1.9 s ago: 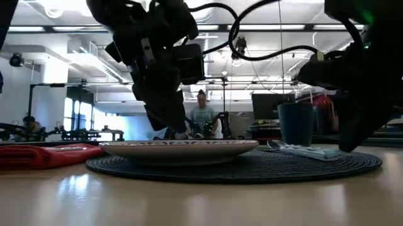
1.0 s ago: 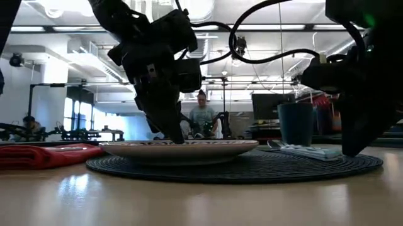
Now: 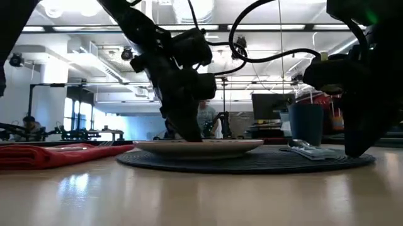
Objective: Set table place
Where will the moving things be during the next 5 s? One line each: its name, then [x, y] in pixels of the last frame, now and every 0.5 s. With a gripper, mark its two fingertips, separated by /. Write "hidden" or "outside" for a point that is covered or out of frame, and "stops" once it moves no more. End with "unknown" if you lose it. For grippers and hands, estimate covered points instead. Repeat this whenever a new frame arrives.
round black woven placemat: [246, 160] [254, 158] [255, 157] [256, 157] [259, 158] [261, 160] [259, 160] [258, 165] [258, 169] stops
white patterned plate: [198, 148] [207, 146] [209, 146] [210, 146] [210, 147] [211, 148] [209, 149] [205, 150] [201, 152] stops
spoon with pale patterned handle: [313, 149] [316, 149] [315, 149] [315, 149] [320, 148] [323, 148] [323, 149] [327, 150] stops
knife with pale patterned handle: [305, 153] [307, 153] [302, 153] [301, 153] [311, 153] [319, 153] [318, 153] [324, 155] [330, 157] stops
left gripper: [198, 143]/[188, 139] [209, 142]/[203, 141] [199, 132]/[194, 131] [189, 126]/[185, 125] [176, 137]/[172, 136] [165, 146]/[160, 145] [163, 147]/[159, 145] [156, 147]/[151, 146] [148, 133]/[144, 132] [147, 105]/[144, 104] outside
right gripper: [355, 158]/[348, 155] [356, 159]/[350, 156] [326, 133]/[321, 130] [302, 114]/[298, 112] [304, 128]/[299, 125] [325, 137]/[320, 134] [368, 147]/[361, 145] [383, 159]/[373, 156] [384, 131]/[374, 129] [360, 74]/[356, 72] outside

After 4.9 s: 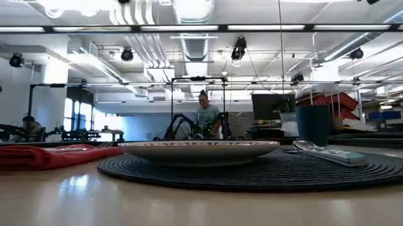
left gripper: outside outside outside [91, 6]/[88, 5] [87, 26]/[85, 23] [81, 26]/[78, 24] [85, 33]/[82, 31] [89, 38]/[87, 35] [99, 51]/[97, 48] stops
right gripper: outside outside outside [333, 14]/[332, 11] [331, 47]/[330, 44] [329, 57]/[328, 53] [330, 43]/[329, 40] [329, 54]/[327, 51] [327, 64]/[326, 61] [316, 72]/[315, 68] [306, 78]/[305, 75]

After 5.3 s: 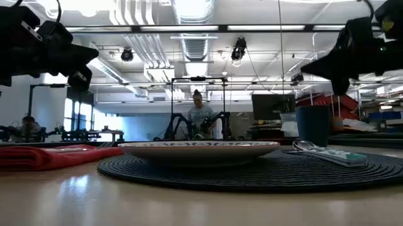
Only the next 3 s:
left gripper: [100, 54]/[98, 51] [99, 47]/[97, 44] [102, 47]/[100, 44] [104, 45]/[102, 42] stops
right gripper: [302, 71]/[300, 68] [307, 57]/[305, 53] stops

